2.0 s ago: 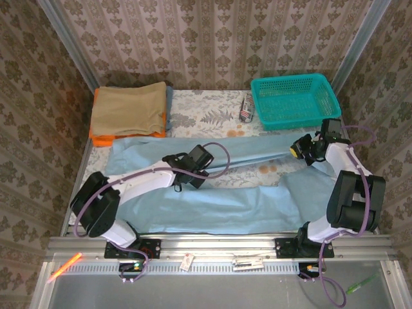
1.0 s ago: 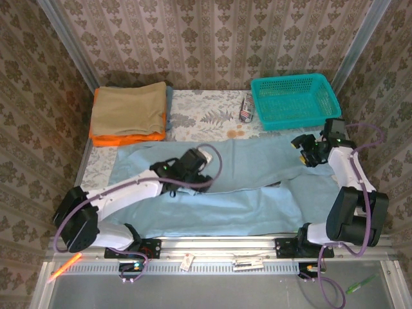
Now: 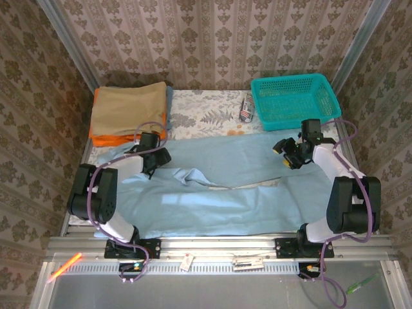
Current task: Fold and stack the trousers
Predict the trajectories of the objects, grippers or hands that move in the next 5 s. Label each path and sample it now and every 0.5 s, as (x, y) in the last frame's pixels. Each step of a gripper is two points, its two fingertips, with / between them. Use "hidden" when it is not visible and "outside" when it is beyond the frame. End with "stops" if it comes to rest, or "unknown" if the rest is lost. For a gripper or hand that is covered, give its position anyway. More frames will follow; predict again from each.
light blue trousers: (223, 186) (223, 185) (223, 185) (224, 186) (225, 186) (227, 187) (229, 187) stops
robot's left gripper: (152, 164)/(165, 157) (153, 156)/(168, 149) (152, 161)/(168, 154) (152, 160)/(169, 154) (149, 166)/(165, 159) (150, 166)/(167, 158) (153, 165)/(169, 158) (152, 167)/(168, 159) (145, 166)/(156, 153) (141, 164)/(152, 152) (176, 170)/(193, 166)
robot's right gripper: (276, 151)/(284, 160) (280, 160)/(289, 169) (293, 174)/(301, 185) (306, 177)/(313, 190) (257, 148)/(257, 148) (268, 161)/(268, 161) (291, 162)/(292, 162) (270, 158)/(271, 158) (245, 167)/(245, 167) (242, 159)/(243, 159) (262, 174)/(262, 174)

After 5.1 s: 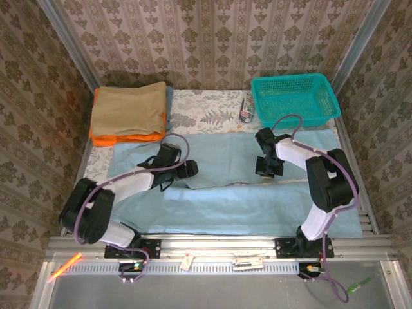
robot's left gripper: (178, 172)/(194, 168) (180, 164)/(195, 159) (175, 160)/(190, 154) (181, 167)/(198, 165) (171, 174)/(188, 170) (121, 194)/(136, 175) (103, 233)/(105, 211) (112, 224)/(113, 214) (112, 223)/(113, 217) (113, 222)/(114, 217) (116, 208)/(117, 205)
robot's right gripper: (265, 176)/(265, 176) (266, 163)/(267, 163) (268, 160)/(268, 160) (278, 195)/(279, 196) (279, 187)/(280, 187) (272, 174)/(273, 175) (265, 170)/(266, 171) (266, 169)/(267, 169) (272, 172)/(278, 175) (290, 200)/(297, 206) (281, 212)/(287, 219)

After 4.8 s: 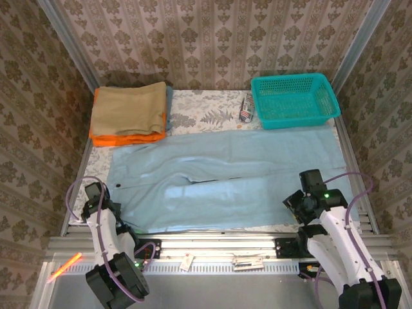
light blue trousers: (230, 180) (232, 178) (233, 176) (235, 174) (233, 171) (232, 169) (230, 167) (228, 165) (226, 163) (224, 163) (220, 166)
robot's left gripper: (113, 221)/(114, 218) (119, 190)/(119, 188) (121, 188)/(121, 187) (120, 176)/(120, 175) (112, 176)/(112, 175) (107, 176)/(107, 175) (107, 165)/(108, 164) (108, 162)/(109, 161) (102, 164)/(113, 144) (140, 176)/(154, 163) (135, 183)/(145, 167)
robot's right gripper: (287, 206)/(294, 215) (275, 215)/(282, 224) (271, 222)/(275, 226) (275, 209)/(275, 210) (282, 185)/(282, 185) (280, 162)/(280, 162) (275, 141)/(275, 141) (267, 130)/(267, 130) (265, 129)/(271, 132) (231, 152)/(236, 153) (229, 180)/(235, 181)

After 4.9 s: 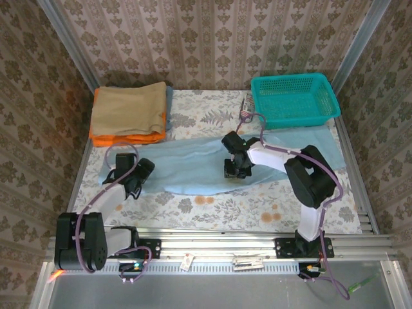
light blue trousers: (222, 164) (213, 177) (205, 175) (198, 173) (194, 173) (194, 173) (194, 173) (196, 171) stops
robot's left gripper: (138, 181)/(149, 166) (121, 191)/(130, 174) (170, 183)/(189, 176) (154, 183)/(169, 171) (148, 183)/(162, 171) (148, 184)/(162, 173) (148, 185)/(162, 173) (146, 187)/(161, 176) (148, 187)/(163, 177) stops
robot's right gripper: (229, 177)/(235, 177) (216, 196)/(222, 196) (267, 159)/(275, 164) (297, 177)/(309, 186) (293, 187)/(300, 193) (292, 189)/(293, 190) (301, 171)/(301, 171) (313, 145)/(313, 145) (307, 127)/(315, 132) (307, 161)/(316, 168) (295, 175)/(301, 182)

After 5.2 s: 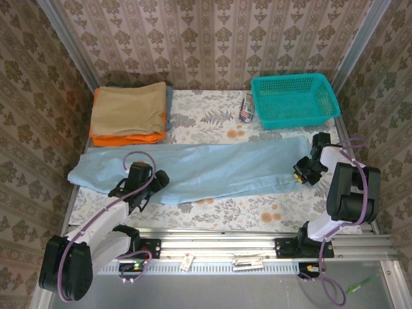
light blue trousers: (197, 170) (197, 170) (197, 170) (200, 172) (200, 173) (200, 173) (212, 175) (224, 176) (234, 176) stops
robot's left gripper: (148, 187)/(164, 177) (148, 187)/(164, 178) (148, 187)/(164, 177) (148, 186)/(164, 177) (147, 186)/(164, 176) (152, 179)/(167, 169) (172, 186)/(187, 179) (189, 191)/(205, 186) (142, 171)/(158, 159) (141, 179)/(152, 166) (130, 182)/(138, 167)
robot's right gripper: (297, 177)/(298, 179) (297, 174)/(299, 177) (300, 171)/(300, 172) (310, 173)/(310, 173) (295, 166)/(301, 171) (243, 174)/(243, 175) (275, 175)/(275, 176) (289, 170)/(289, 171) (225, 155)/(226, 155) stops

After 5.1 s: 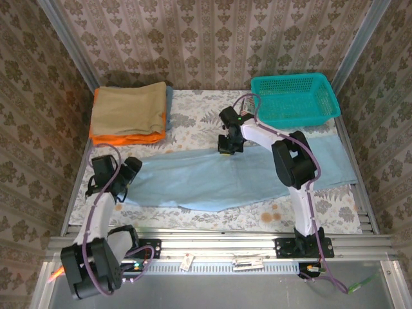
light blue trousers: (235, 175) (235, 175) (234, 175) (221, 184) (210, 185) (199, 181) (197, 180) stops
robot's left gripper: (129, 178)/(138, 164) (158, 169)/(171, 159) (151, 165)/(160, 153) (128, 167)/(138, 154) (168, 187)/(186, 181) (145, 183)/(158, 171) (143, 179)/(157, 167) (145, 177)/(159, 166) (152, 181)/(164, 171) stops
robot's right gripper: (223, 153)/(224, 153) (217, 154)/(218, 154) (243, 151)/(243, 151) (234, 165)/(234, 165) (257, 160)/(257, 160) (263, 161)/(264, 162) (268, 158)/(282, 161) (295, 160)/(312, 168) (305, 173)/(319, 180) (309, 174)/(309, 174) (278, 161)/(279, 161)

